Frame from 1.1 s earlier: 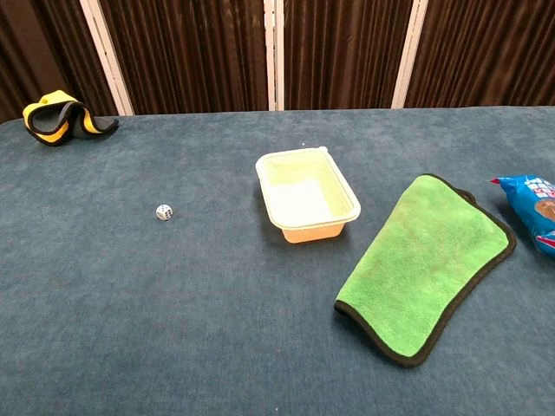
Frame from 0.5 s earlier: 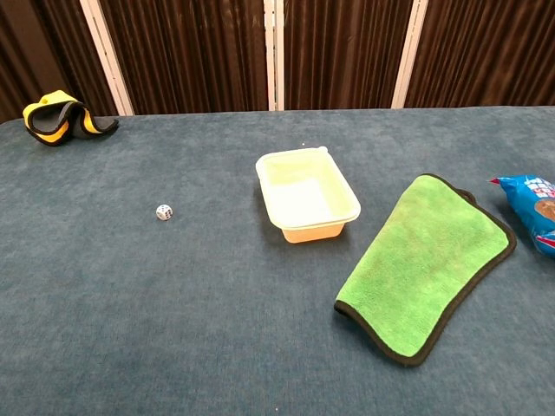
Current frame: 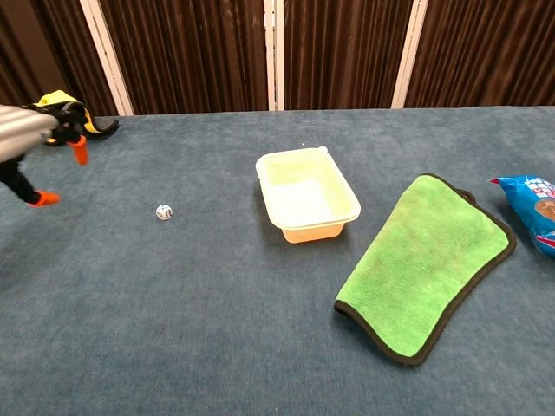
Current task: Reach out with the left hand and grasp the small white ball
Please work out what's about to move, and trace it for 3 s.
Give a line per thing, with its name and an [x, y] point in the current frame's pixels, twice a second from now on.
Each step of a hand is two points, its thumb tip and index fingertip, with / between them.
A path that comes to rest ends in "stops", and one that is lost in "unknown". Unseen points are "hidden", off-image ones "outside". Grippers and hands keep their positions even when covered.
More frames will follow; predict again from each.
small white die: [164, 212] [164, 212] [164, 212] [168, 206] [177, 185] [210, 170] [253, 172]
left robot hand: [58, 198]/[83, 163] [131, 213]/[148, 190] [154, 220]/[166, 203] [165, 214]/[174, 200] [173, 188]/[185, 170] [148, 168]/[176, 125] [109, 172]/[147, 102]

